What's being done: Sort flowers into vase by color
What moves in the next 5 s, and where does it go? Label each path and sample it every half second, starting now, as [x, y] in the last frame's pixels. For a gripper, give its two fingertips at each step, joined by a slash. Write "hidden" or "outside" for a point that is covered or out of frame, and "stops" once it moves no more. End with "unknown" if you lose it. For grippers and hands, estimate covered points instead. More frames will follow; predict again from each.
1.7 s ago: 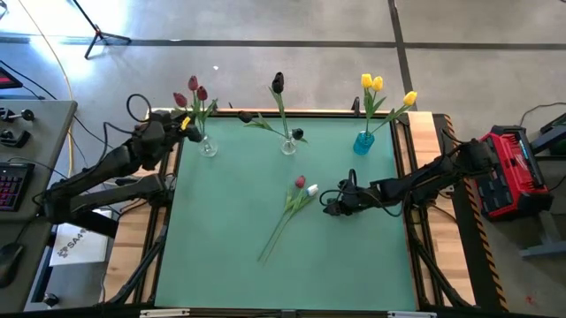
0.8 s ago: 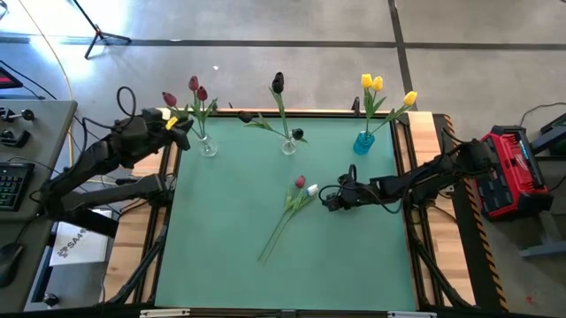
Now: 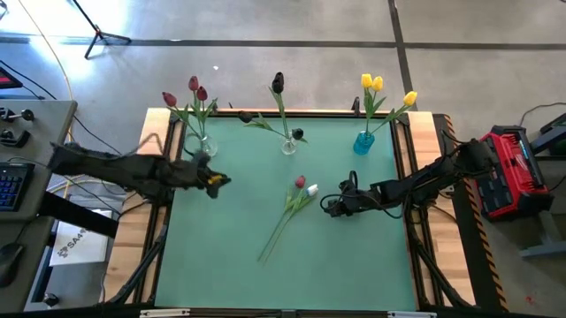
red tulip: [284, 213] [284, 213] [284, 213] [285, 214] [284, 213] [284, 209] [283, 205] [273, 188] [247, 154] [221, 119] [203, 102]
robot's left gripper: [226, 176]/[230, 179] [257, 196]/[260, 200] [281, 213]/[284, 217] [285, 218]/[288, 221] [284, 209]/[285, 211] [279, 211]/[282, 215] [281, 212]/[282, 213] [279, 194]/[280, 194] [265, 158]/[265, 158] [230, 124]/[230, 124] [206, 107]/[206, 107]

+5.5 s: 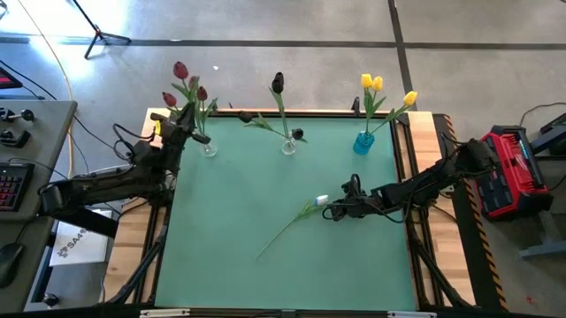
red tulip: [191, 98] [194, 99] [197, 114] stops
robot's left gripper: [194, 102]/[194, 102] [196, 104]/[196, 104] [190, 102]/[193, 103] [186, 93]/[192, 95] [185, 96]/[191, 97] [187, 101]/[193, 104] [190, 97]/[194, 100] [222, 108]/[227, 116] [271, 150]/[274, 158] [290, 191]/[292, 198] [297, 206]/[299, 212]
robot's right gripper: [329, 206]/[335, 203] [329, 206]/[335, 203] [329, 207]/[335, 204] [329, 210]/[335, 208] [323, 203]/[328, 203] [323, 208]/[328, 207] [322, 208]/[327, 207] [323, 208]/[328, 207] [324, 209]/[329, 209] [311, 200]/[313, 200] [324, 195]/[327, 194]

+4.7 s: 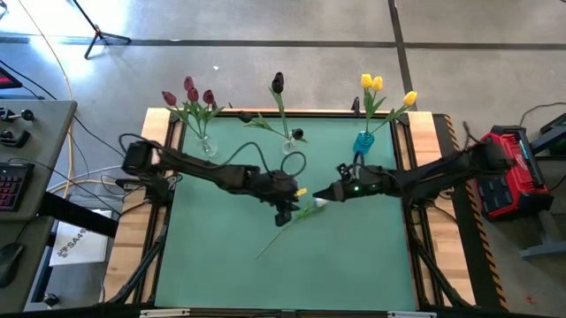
white tulip: [295, 221] [296, 221] [296, 223] [301, 207] [297, 196] [296, 191] [295, 189] [294, 186] [298, 179] [304, 170] [312, 159]
black tulip: [296, 138] [296, 138] [296, 138] [296, 138] [296, 138] [296, 138] [296, 138] [296, 138] [289, 135] [281, 132] [277, 130]
robot's left gripper: [297, 202]/[299, 208] [296, 213]/[298, 218] [294, 225]/[296, 229] [299, 213]/[299, 213] [309, 185]/[309, 185] [294, 196]/[296, 202] [293, 192]/[295, 198] [292, 184]/[294, 190] [293, 190]/[293, 191] [301, 179]/[301, 179] [317, 157]/[317, 157]
robot's right gripper: [313, 195]/[314, 195] [330, 198]/[333, 197] [333, 202]/[336, 200] [333, 211]/[336, 210] [329, 207]/[331, 207] [332, 208]/[335, 208] [332, 207]/[335, 208] [331, 200]/[335, 201] [331, 200]/[335, 202] [331, 200]/[335, 201] [328, 178]/[327, 176]

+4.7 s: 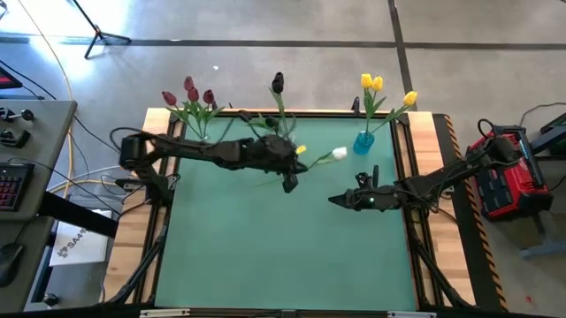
white tulip: [307, 167] [316, 154] [323, 143] [324, 144] [324, 146] [324, 140] [317, 120] [295, 111] [296, 117] [300, 125] [307, 134]
robot's left gripper: [306, 170]/[306, 170] [318, 155]/[318, 155] [318, 153]/[318, 153] [318, 156]/[318, 156] [318, 155]/[318, 155] [317, 157]/[317, 158] [284, 135]/[284, 137] [269, 127]/[270, 129] [268, 120]/[268, 123] [261, 112]/[262, 114] [255, 105]/[256, 107]
robot's right gripper: [330, 200]/[333, 200] [326, 170]/[326, 165] [319, 152]/[322, 145] [321, 160]/[321, 152] [318, 157]/[318, 150] [314, 148]/[314, 147] [313, 116]/[313, 116] [292, 110]/[292, 110] [290, 115]/[294, 111] [293, 108]/[305, 98] [312, 123]/[322, 115]

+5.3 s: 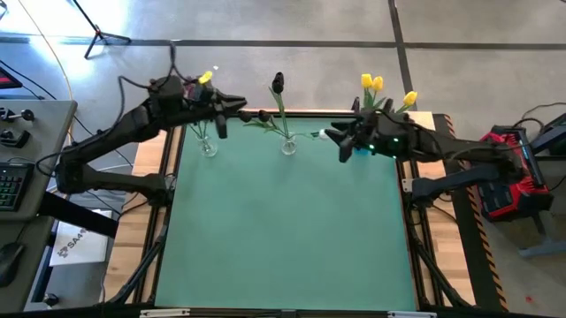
robot's left gripper: [246, 100]/[247, 102] [229, 124]/[229, 124] [215, 143]/[215, 143] [212, 152]/[212, 152] [211, 150]/[211, 150] [223, 159]/[223, 159] [224, 160]/[224, 160] [214, 161]/[214, 161] [221, 163]/[221, 163] [222, 171]/[222, 171] [220, 173]/[220, 173]
robot's right gripper: [325, 130]/[331, 124] [312, 158]/[312, 157] [319, 154]/[319, 154] [350, 147]/[350, 147] [368, 148]/[368, 148] [349, 165]/[349, 165] [361, 166]/[361, 166] [360, 173]/[360, 173] stops

